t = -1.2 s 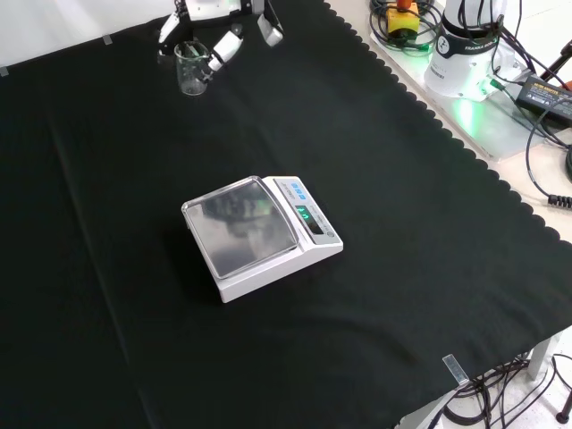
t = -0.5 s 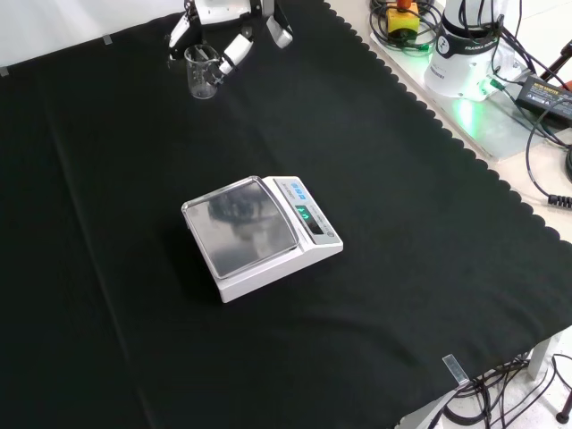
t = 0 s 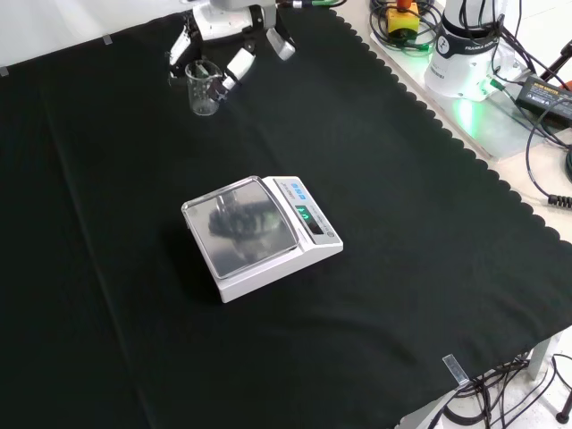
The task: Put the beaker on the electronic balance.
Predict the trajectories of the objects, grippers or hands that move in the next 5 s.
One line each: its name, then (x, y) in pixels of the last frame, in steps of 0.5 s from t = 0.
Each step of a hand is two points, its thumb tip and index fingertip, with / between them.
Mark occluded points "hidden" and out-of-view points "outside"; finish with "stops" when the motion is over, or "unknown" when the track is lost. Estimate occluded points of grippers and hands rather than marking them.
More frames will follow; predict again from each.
clear glass beaker: (204, 88) (217, 121) (230, 154) (238, 177) (241, 191) (239, 201) (235, 210) stops
white five-fingered robot hand: (214, 96)/(177, 83) (228, 129)/(191, 120) (243, 162)/(205, 157) (252, 185)/(214, 182) (256, 198)/(217, 195) (253, 209)/(215, 206) (248, 219)/(211, 216) (248, 223)/(212, 219) (249, 225)/(213, 221) (251, 226)/(213, 222) (256, 224)/(208, 218)

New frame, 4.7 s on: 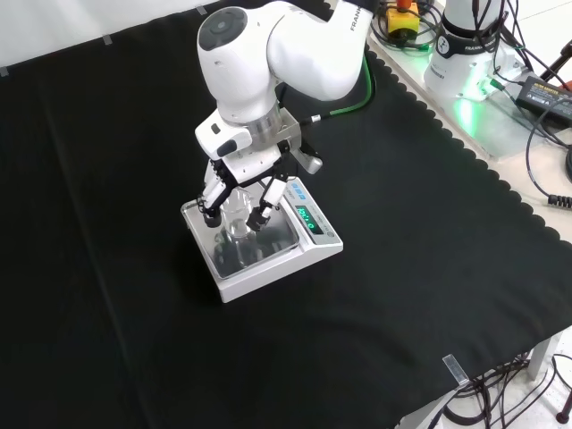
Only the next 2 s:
white five-fingered robot hand: (253, 226)/(213, 223) (257, 223)/(204, 215) (262, 220)/(196, 207) (266, 186)/(197, 168) (278, 153)/(210, 129)

